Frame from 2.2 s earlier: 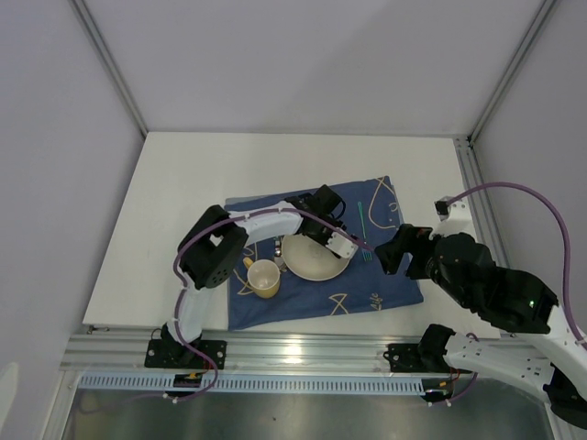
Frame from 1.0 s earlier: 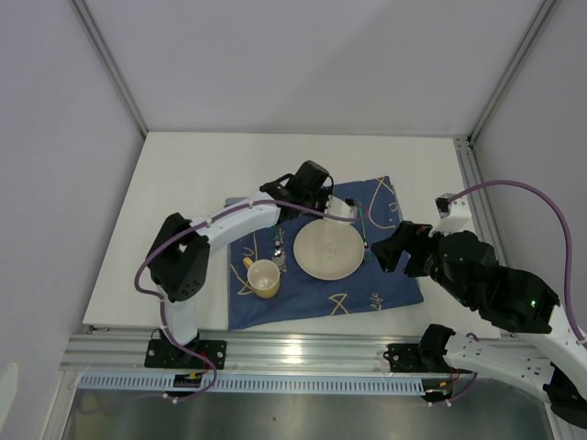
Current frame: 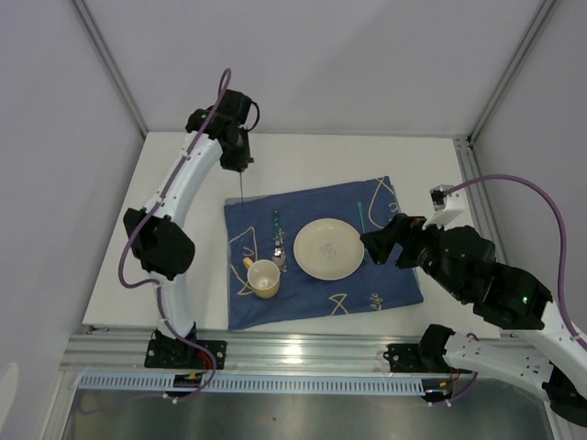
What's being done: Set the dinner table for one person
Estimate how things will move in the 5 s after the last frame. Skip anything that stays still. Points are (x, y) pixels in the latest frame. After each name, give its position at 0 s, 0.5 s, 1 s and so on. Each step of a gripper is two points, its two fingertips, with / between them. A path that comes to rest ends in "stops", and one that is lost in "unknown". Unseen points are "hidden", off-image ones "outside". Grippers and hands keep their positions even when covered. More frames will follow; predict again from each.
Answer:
black knife: (241, 183) (254, 218) (257, 223) (258, 225) (258, 226) (259, 230) (263, 233) stops
robot's left gripper: (243, 170)/(243, 170) (258, 216)/(258, 216) (260, 219)/(260, 219) (260, 221)/(260, 221) (260, 222)/(260, 222) (258, 229)/(260, 229) (248, 235)/(262, 229) (234, 221)/(248, 216) (220, 223)/(234, 220) (222, 222)/(236, 221) (226, 223)/(229, 223)
robot's right gripper: (362, 234)/(391, 232) (355, 236)/(384, 234) (352, 241)/(380, 238) (349, 242)/(377, 239) (345, 242)/(374, 239) (344, 241)/(372, 238) (344, 241)/(372, 237) (349, 242)/(378, 238) (348, 243)/(377, 239) (347, 239)/(376, 236) (345, 233)/(375, 228)

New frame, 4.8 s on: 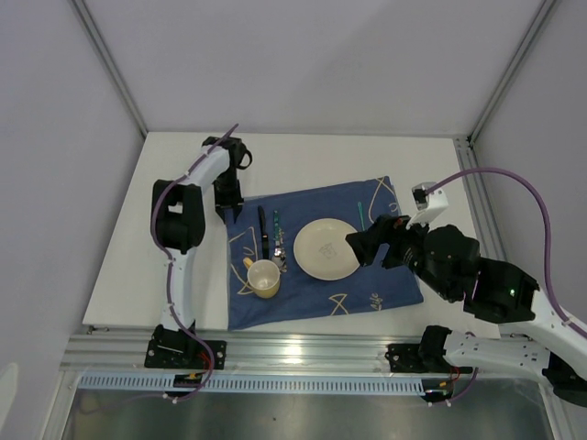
robot's left gripper: (225, 223)/(233, 222) (217, 208)/(217, 208) (187, 197)/(187, 197) (182, 216)/(182, 216) (185, 228)/(185, 228) (189, 229)/(189, 229) (188, 230)/(188, 230) (189, 234)/(189, 234) (191, 238)/(191, 238) stops
robot's right gripper: (347, 234)/(377, 230) (329, 222)/(361, 215) (290, 194)/(291, 193) (229, 216)/(229, 216) (225, 239)/(225, 239) (217, 238)/(224, 237) (222, 230)/(236, 224) (227, 232)/(234, 227) (233, 228)/(233, 228) (230, 222)/(230, 222) (233, 213)/(233, 213)

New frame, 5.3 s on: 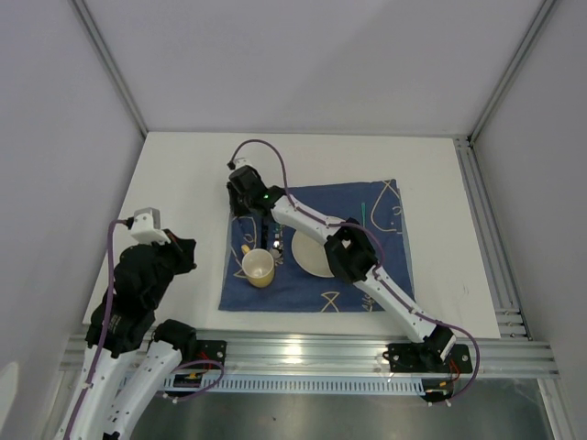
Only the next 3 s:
robot's left gripper: (194, 240)/(194, 240) (194, 239)/(194, 239) (203, 235)/(203, 235) (220, 209)/(232, 209) (201, 213)/(219, 213) (190, 225)/(207, 225) (193, 226)/(210, 225)
robot's right gripper: (233, 209)/(238, 207) (222, 211)/(240, 204) (225, 193)/(243, 184) (317, 190)/(344, 182) (386, 201)/(420, 202) (396, 220)/(430, 223) (401, 218)/(435, 222)

